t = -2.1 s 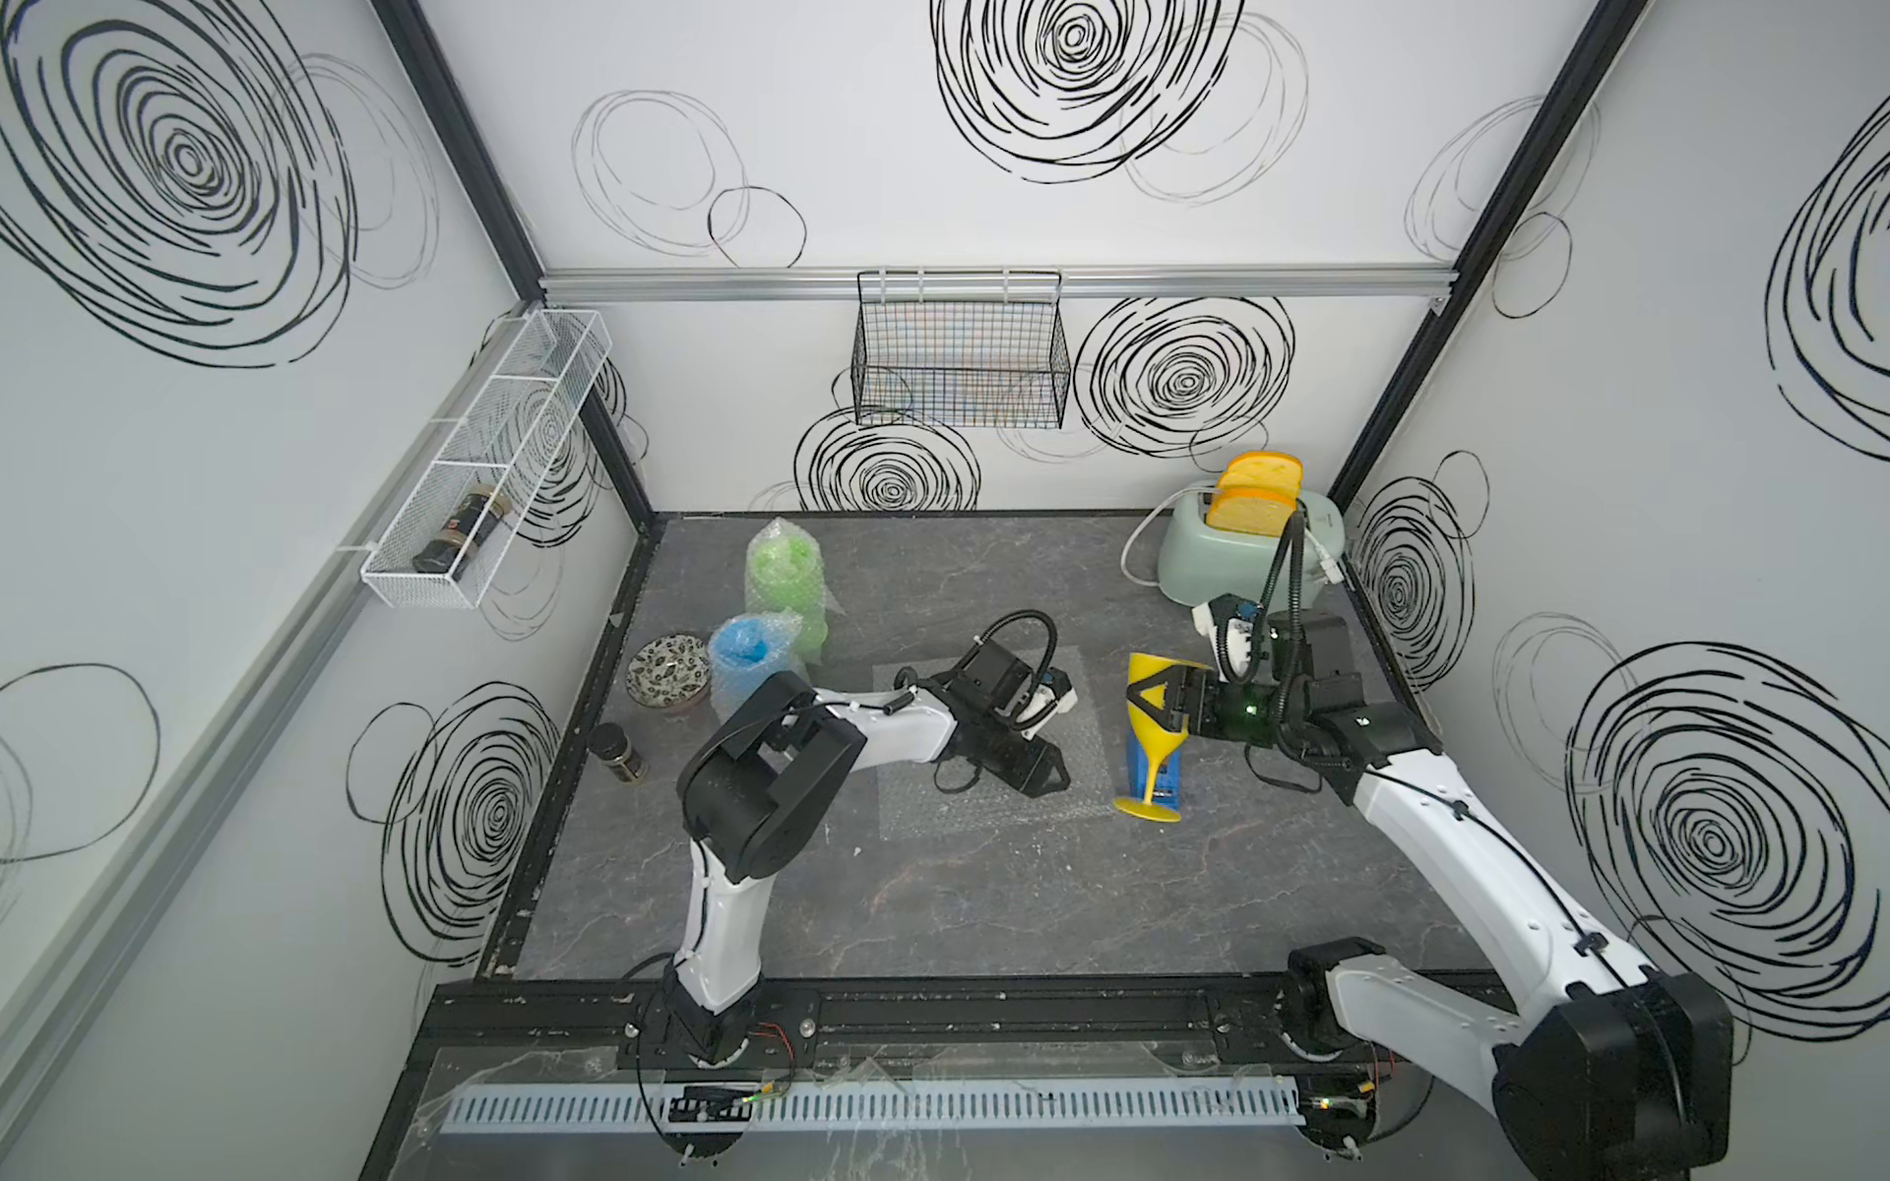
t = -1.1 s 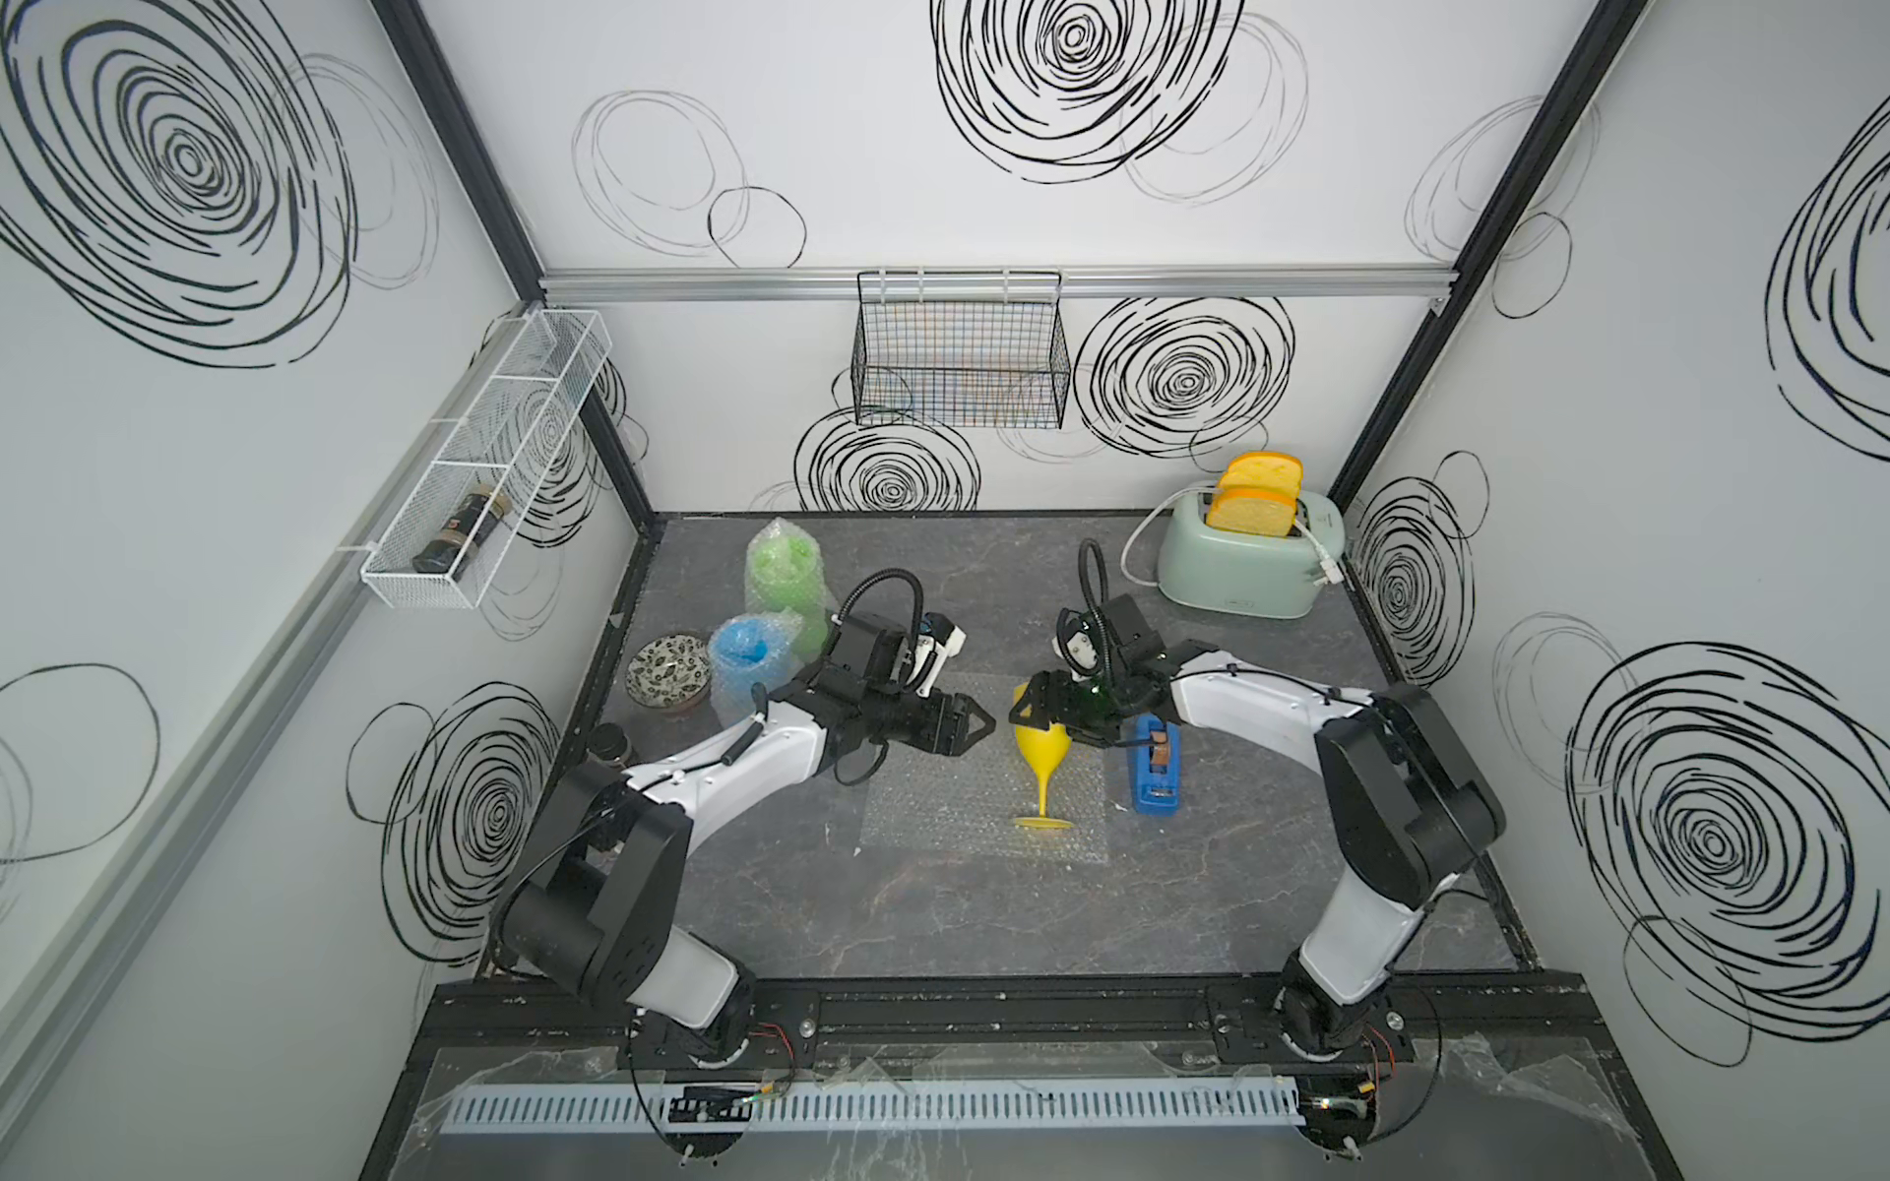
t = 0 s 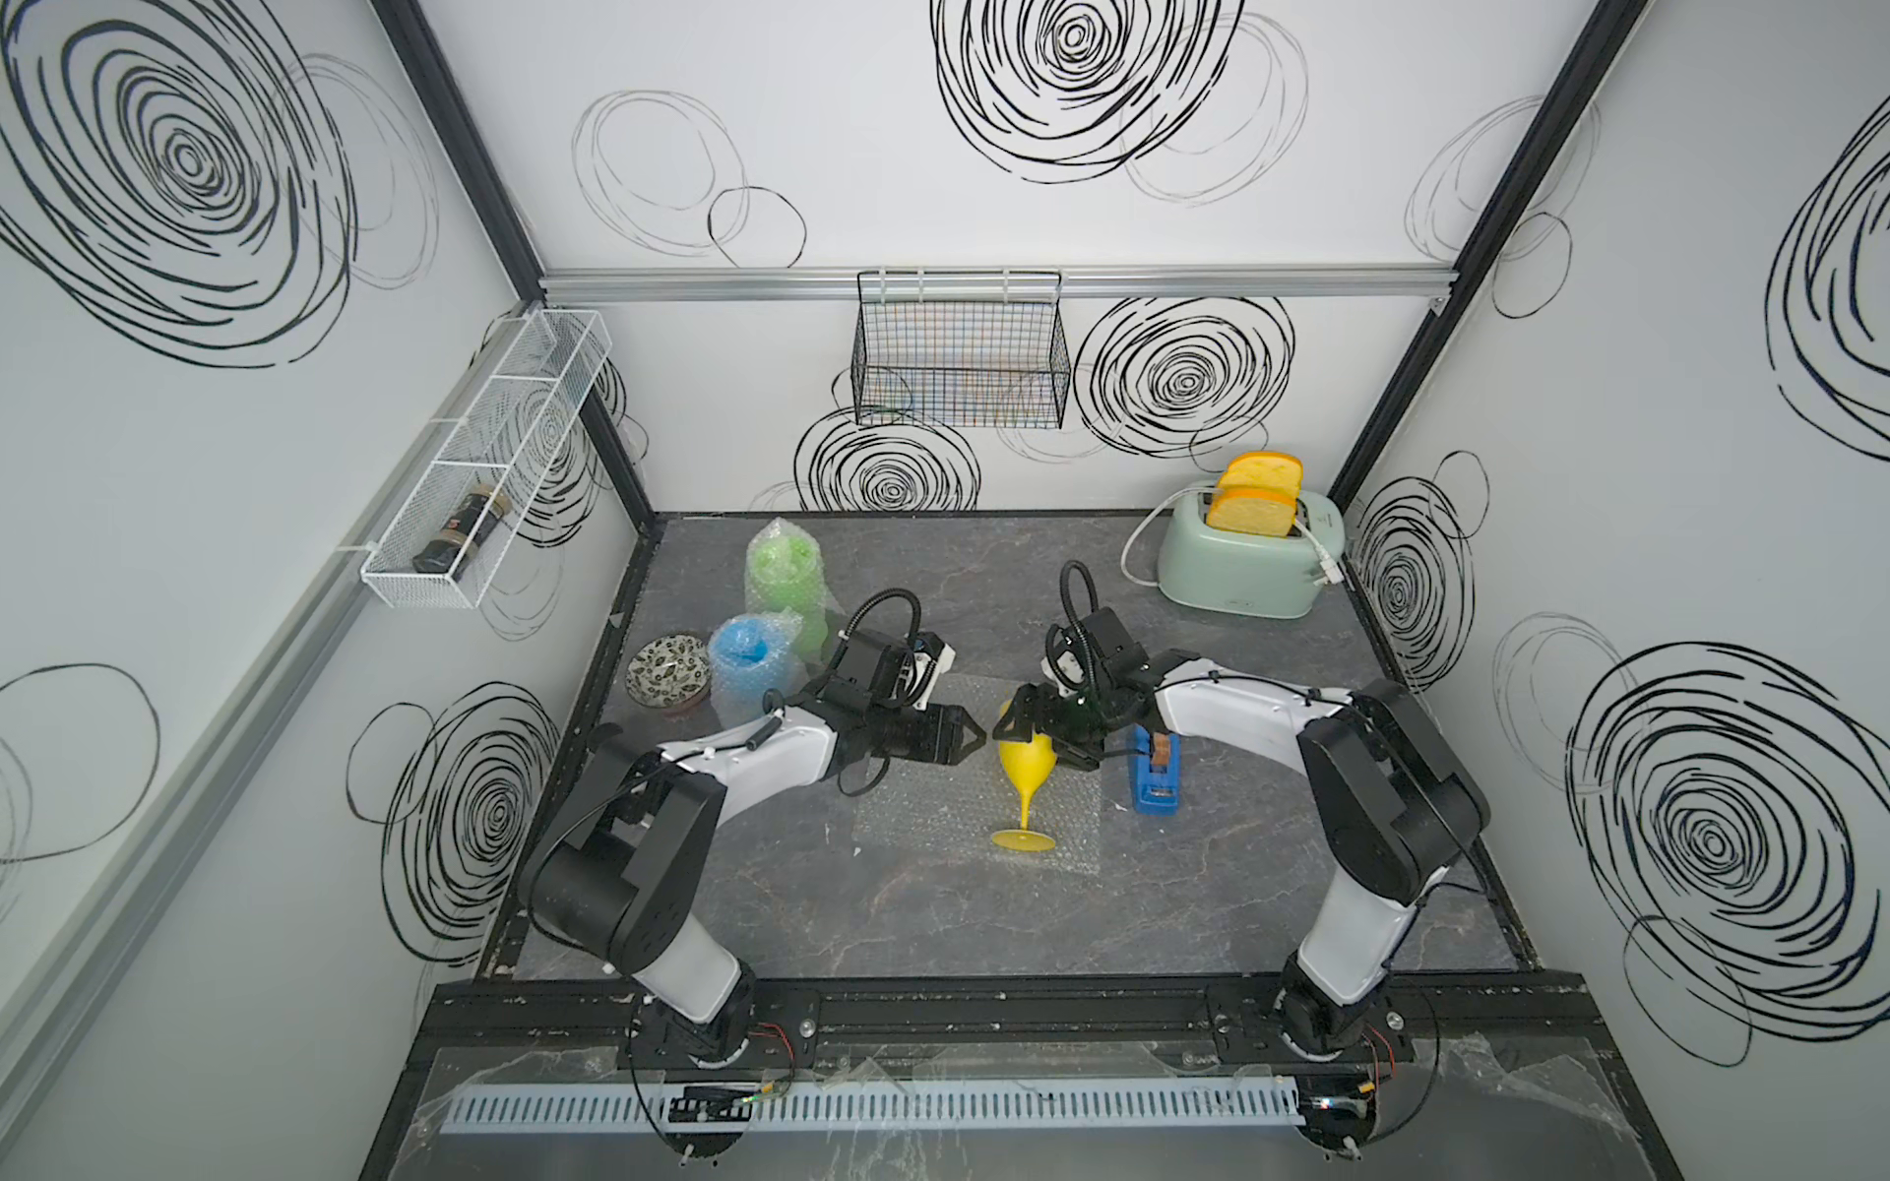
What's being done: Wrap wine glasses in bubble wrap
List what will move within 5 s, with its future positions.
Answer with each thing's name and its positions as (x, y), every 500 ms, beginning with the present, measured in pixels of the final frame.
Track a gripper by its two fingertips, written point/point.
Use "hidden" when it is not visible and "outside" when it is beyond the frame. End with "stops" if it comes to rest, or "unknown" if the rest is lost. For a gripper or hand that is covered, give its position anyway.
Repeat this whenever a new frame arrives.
robot's left gripper: (954, 734)/(986, 738) (963, 752)/(998, 756) (970, 729)/(1012, 734) (986, 724)/(1031, 725) (984, 728)/(1022, 723) (983, 729)/(1015, 718) stops
robot's right gripper: (995, 734)/(1040, 757) (993, 733)/(1048, 760) (1101, 682)/(1152, 704) (1065, 754)/(1116, 772) (1072, 769)/(1114, 791) (1062, 762)/(1103, 784) (1034, 749)/(1062, 766) (1051, 741)/(1052, 742) (1057, 746)/(1083, 758) (1101, 753)/(1130, 766) (1072, 752)/(1106, 766)

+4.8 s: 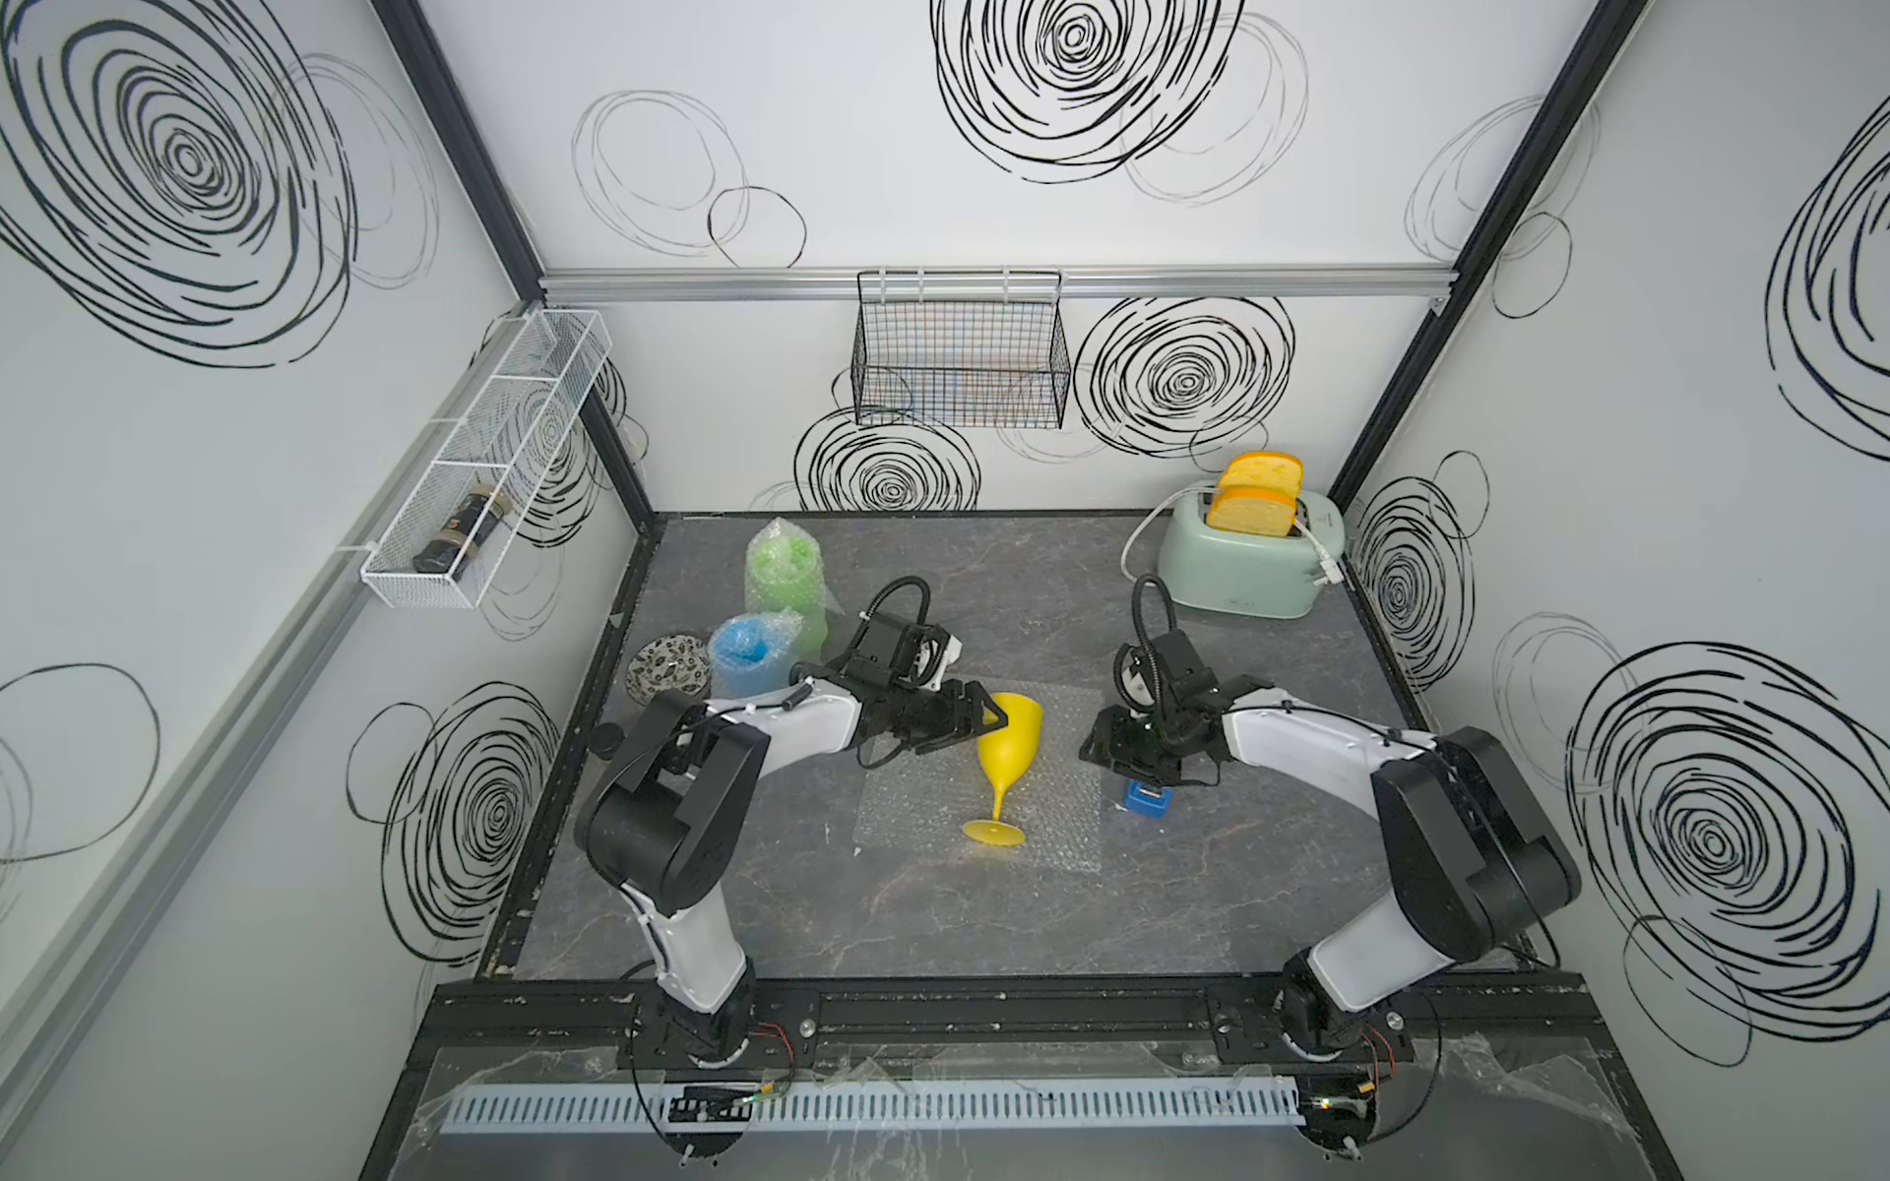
robot's left gripper: (970, 732)/(1005, 720) (969, 732)/(1004, 720) (969, 731)/(1003, 720) (969, 731)/(1003, 720) (965, 727)/(1006, 714) (971, 722)/(1010, 709) (974, 726)/(1006, 718) (975, 722)/(1003, 715) (976, 722)/(1003, 715) (967, 733)/(998, 727) (972, 765)/(987, 765)
robot's right gripper: (1082, 754)/(1116, 768) (1057, 751)/(1089, 764) (1032, 746)/(1052, 760) (1049, 756)/(1050, 758) (1027, 745)/(1028, 745) (999, 744)/(1007, 747) (989, 747)/(1001, 751) (1028, 714)/(1054, 726) (1014, 714)/(1058, 743) (1007, 705)/(1047, 733) (1000, 704)/(1044, 730)

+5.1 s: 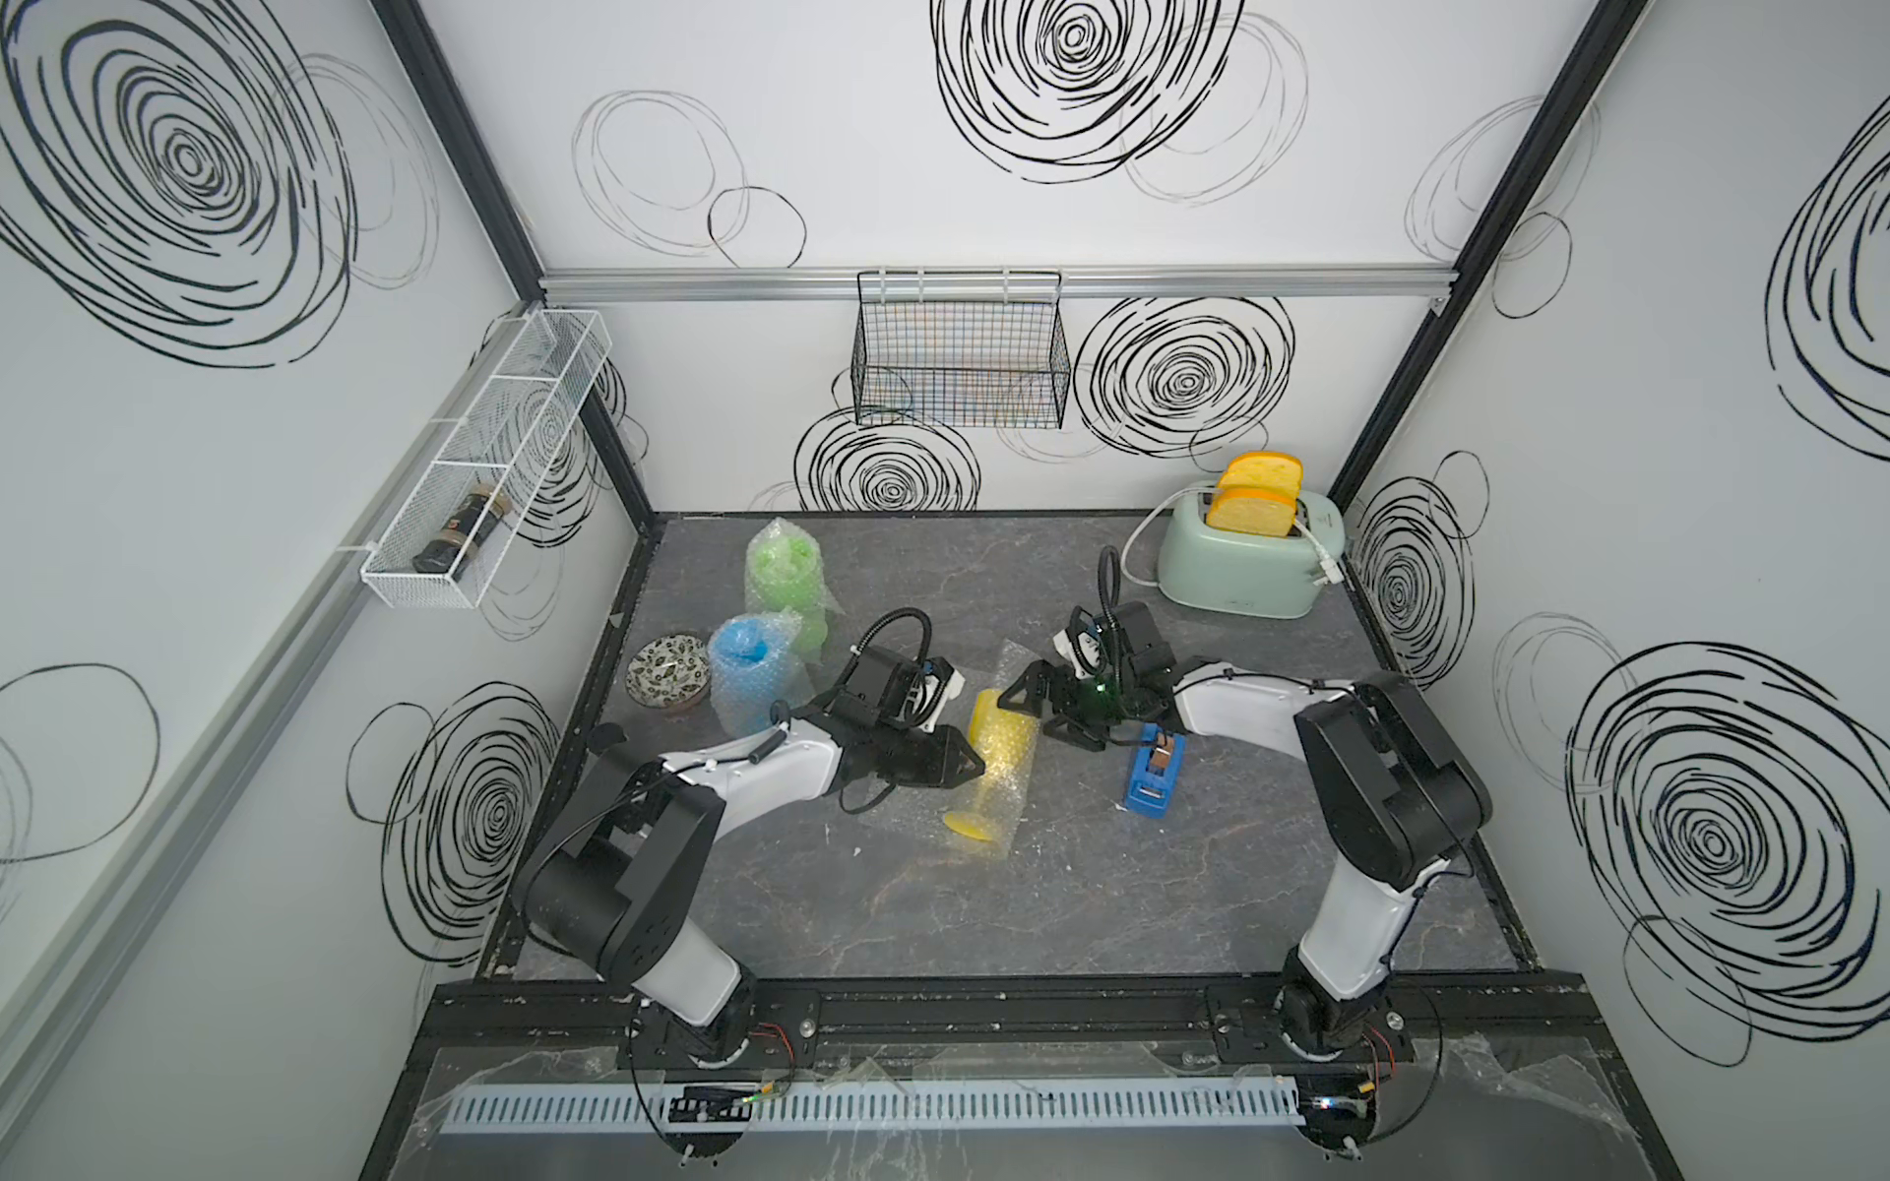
clear bubble wrap sheet: (954, 756) (954, 756) (954, 756) (954, 756) (954, 756) (954, 756) (961, 753) (975, 751) (992, 755) (1009, 759) (1014, 764)
robot's left gripper: (974, 767)/(984, 767) (965, 762)/(987, 762) (883, 712)/(919, 708) (902, 727)/(911, 725) (901, 719)/(917, 716) (901, 717)/(917, 713) (916, 720)/(917, 720) (963, 711)/(963, 711) (981, 721)/(982, 721) (996, 732)/(1000, 732) (1005, 735)/(1008, 735)

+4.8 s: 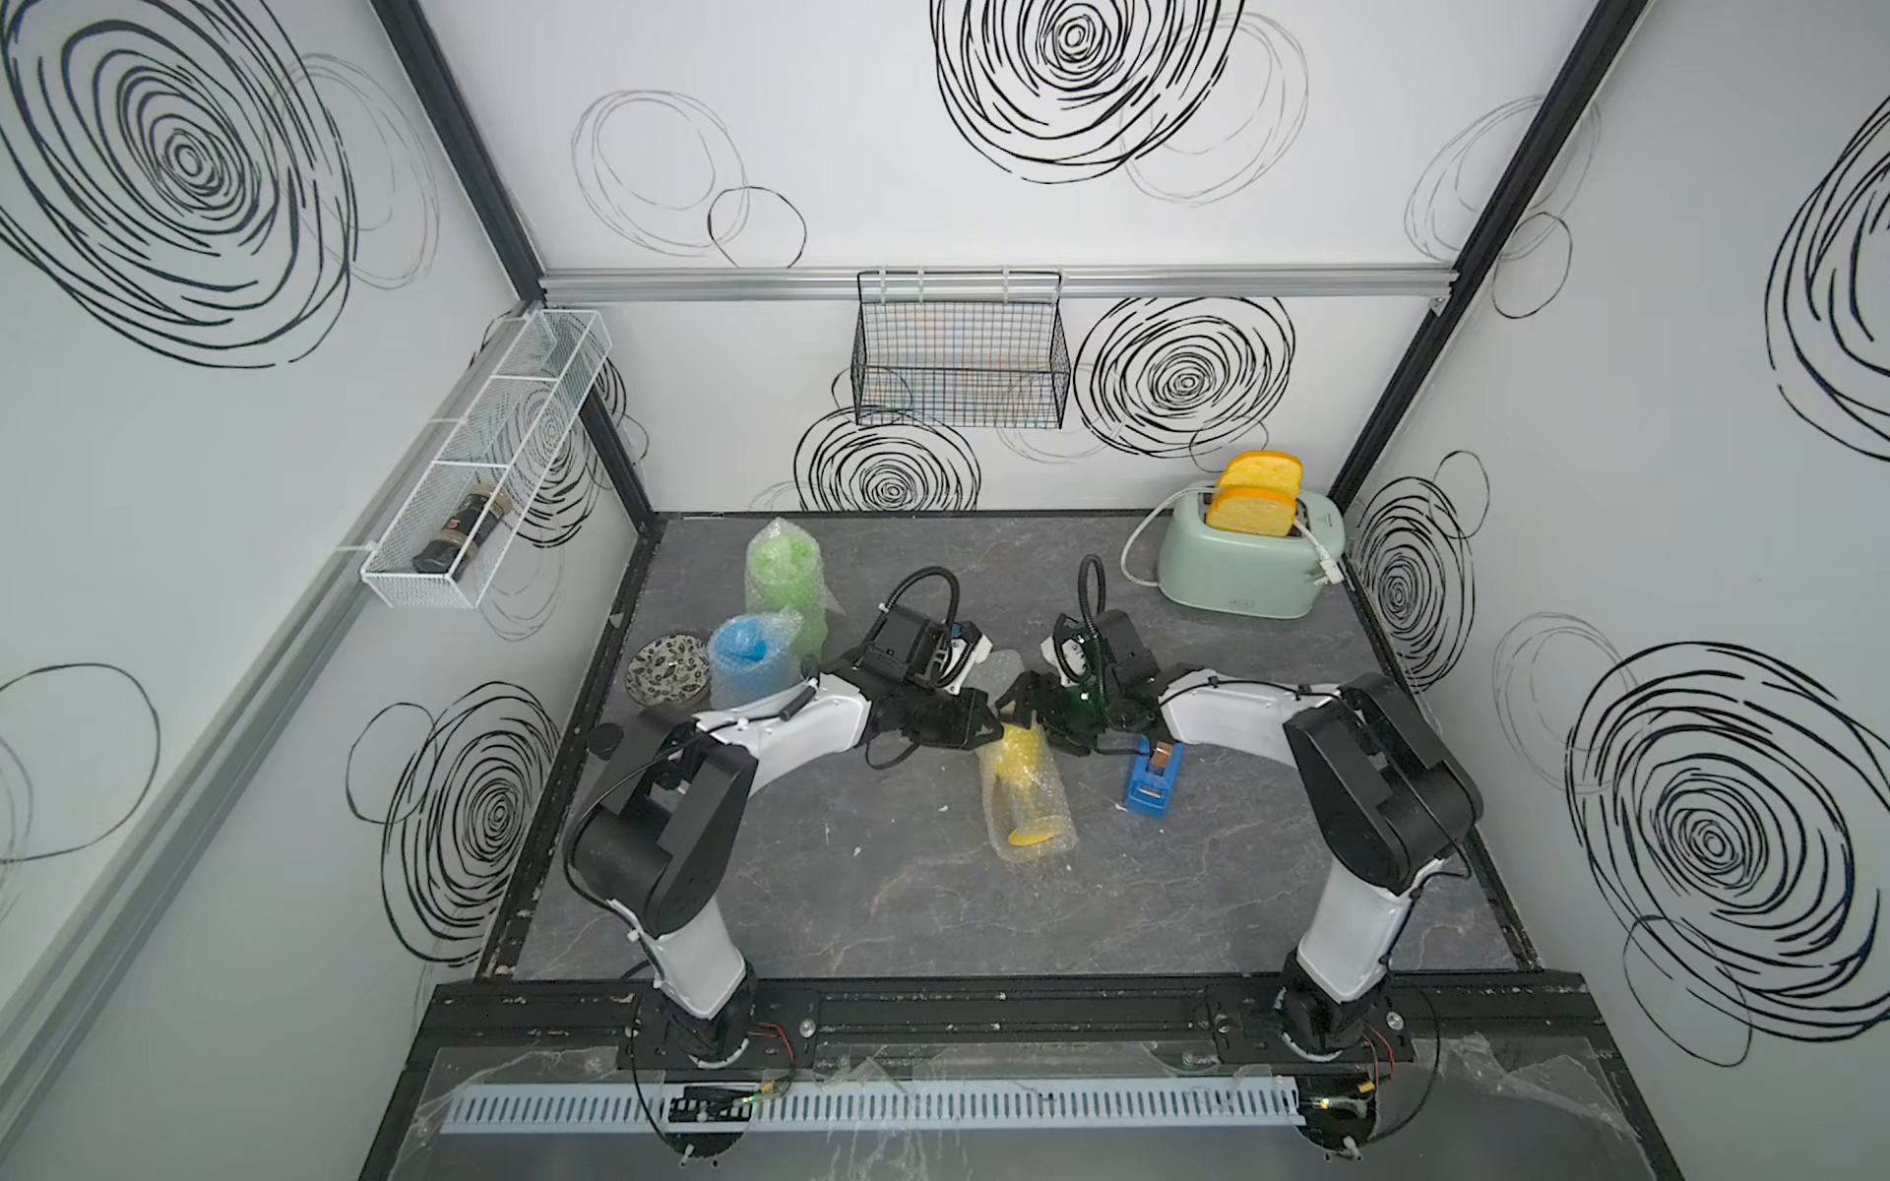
robot's left gripper: (1003, 733)/(1005, 733) (1018, 741)/(1025, 740) (1011, 744)/(1026, 743) (894, 797)/(915, 787) (913, 781)/(919, 777) (961, 747)/(961, 747) (994, 744)/(995, 744) (1010, 742)/(1011, 742) (1017, 733)/(1019, 732) (1019, 732)/(1023, 732) (1023, 738)/(1039, 735)

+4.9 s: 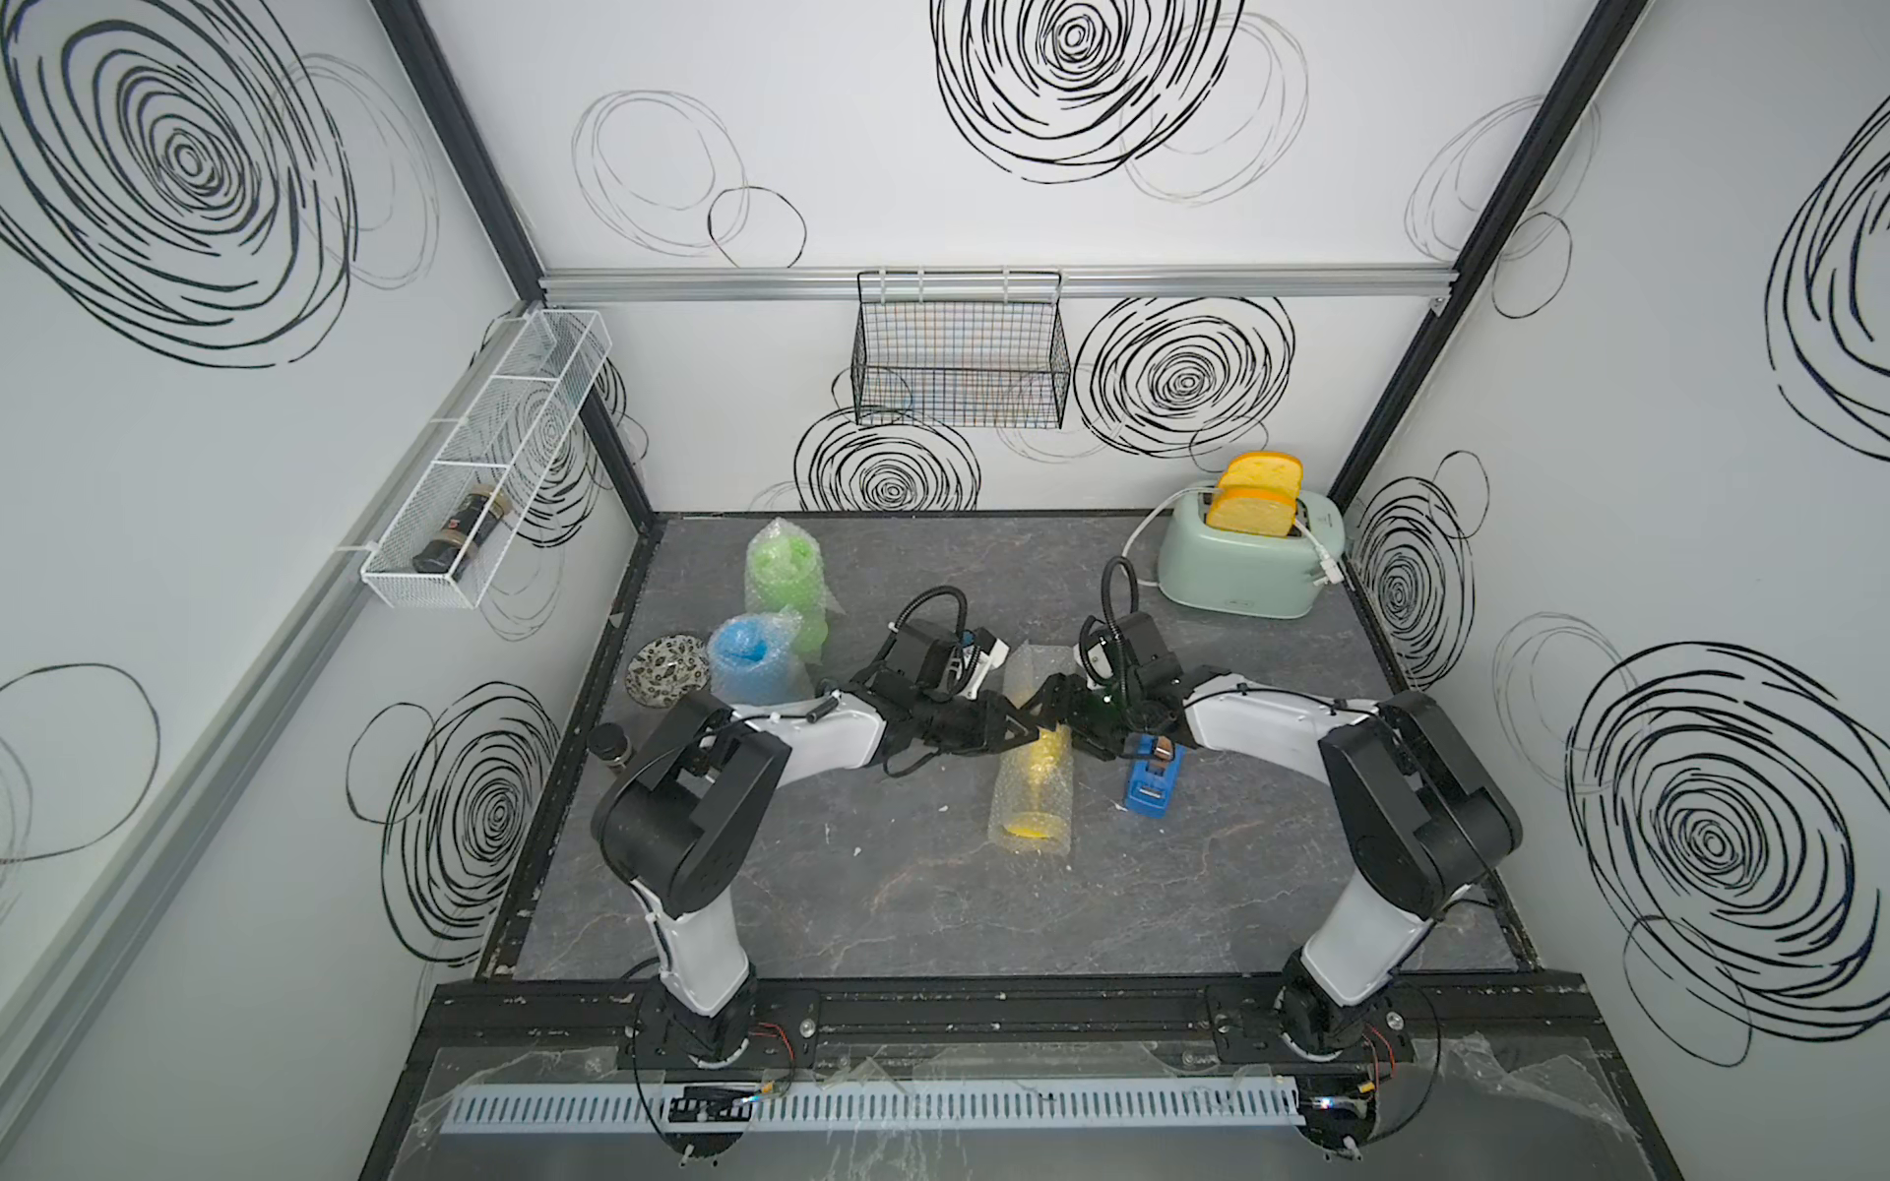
robot's left gripper: (1025, 737)/(1037, 736) (973, 713)/(1007, 706) (981, 746)/(1023, 735) (1000, 769)/(1038, 763) (999, 767)/(1025, 764) (1013, 784)/(1028, 783) stops
robot's right gripper: (1020, 716)/(1058, 739) (1021, 718)/(1054, 740) (1024, 719)/(1055, 742) (1024, 719)/(1055, 743) (1024, 719)/(1055, 743) (1024, 719)/(1055, 743) (1024, 718)/(1055, 743) (1048, 692)/(1092, 725) (1158, 734)/(1175, 751) (1157, 768)/(1169, 783) (1149, 769)/(1157, 780)

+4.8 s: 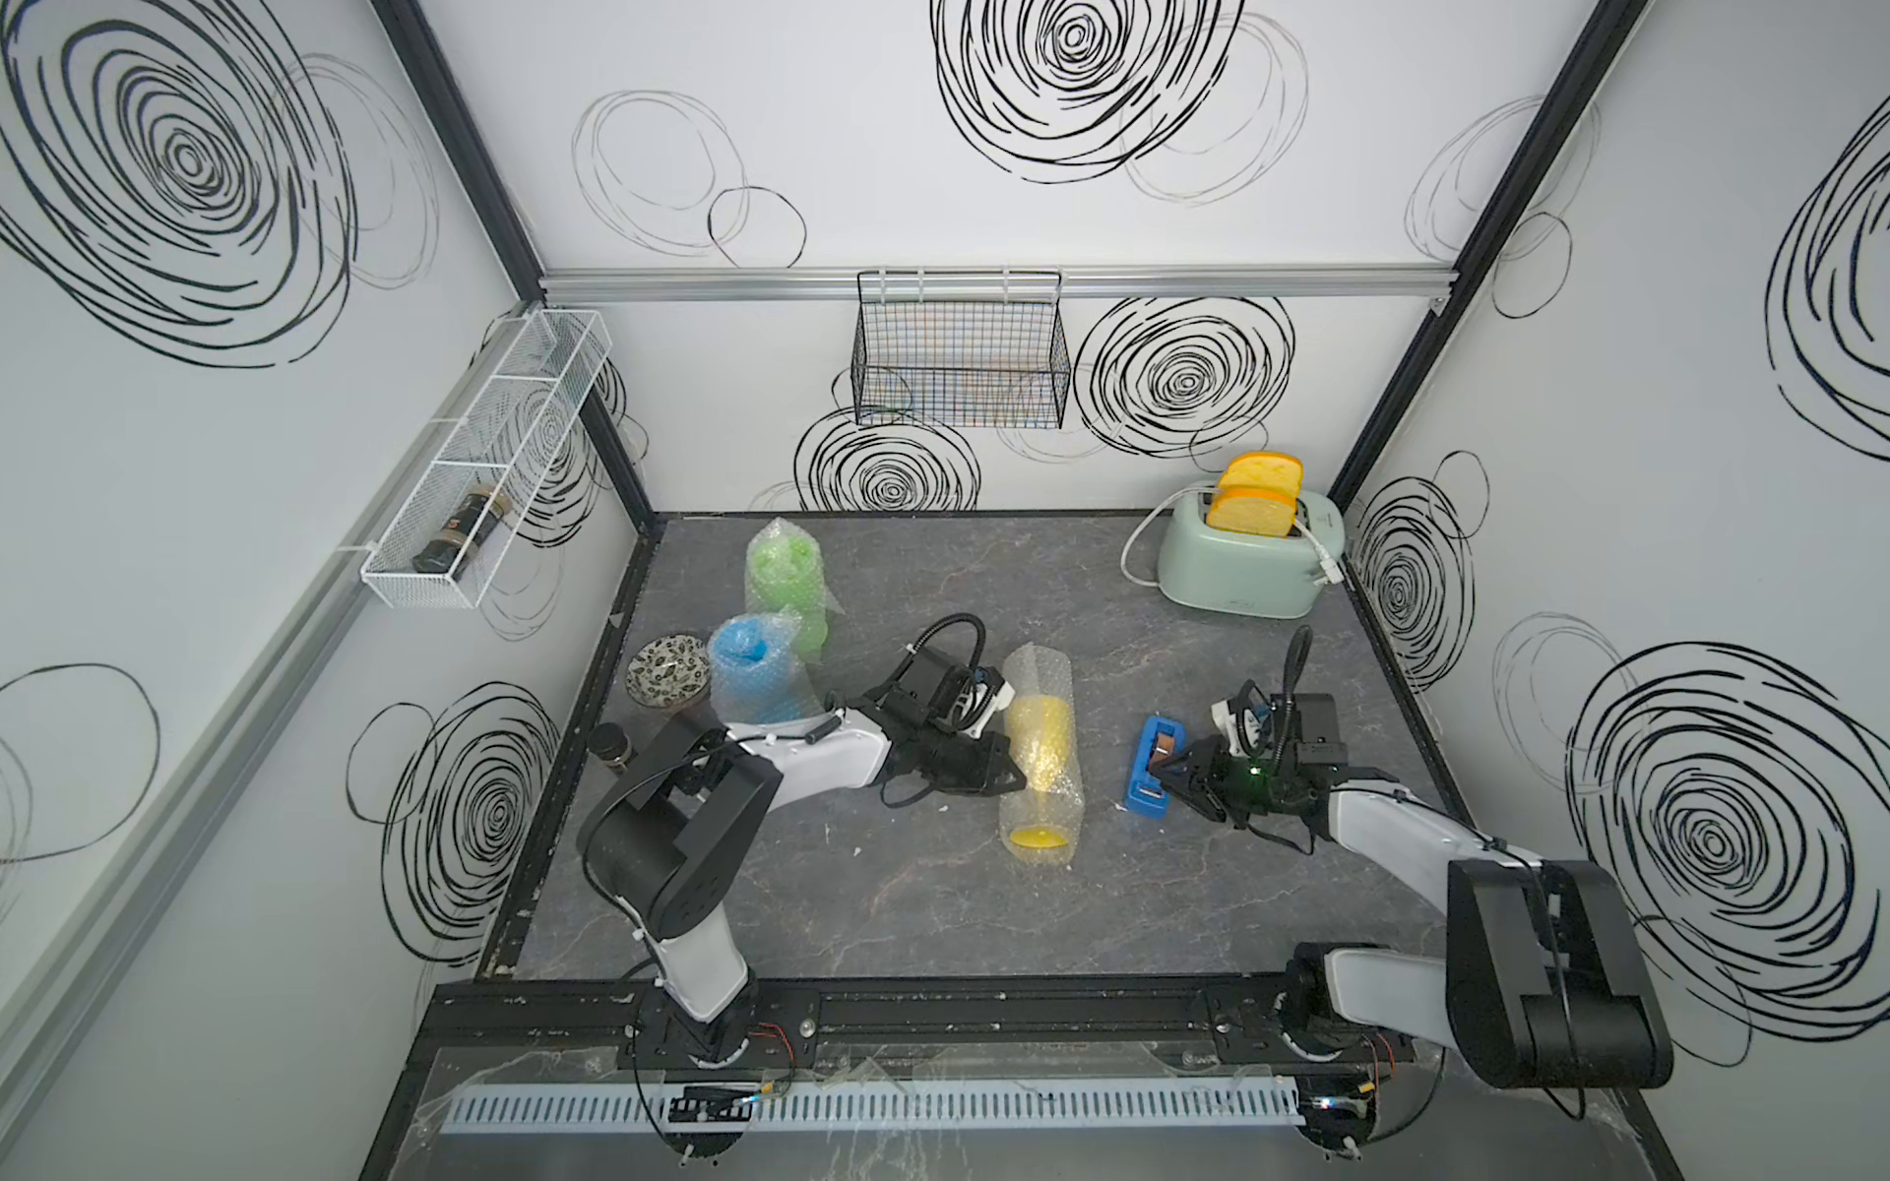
robot's right gripper: (1151, 770)/(1163, 783) (1153, 774)/(1154, 776) (1164, 754)/(1164, 756) (1165, 722)/(1165, 723) (1164, 721)/(1164, 723) (1165, 714)/(1165, 715) (1171, 686)/(1171, 688) (1163, 750)/(1163, 751) (1154, 798)/(1155, 800) (1150, 807)/(1150, 809) (1085, 693)/(1086, 693)

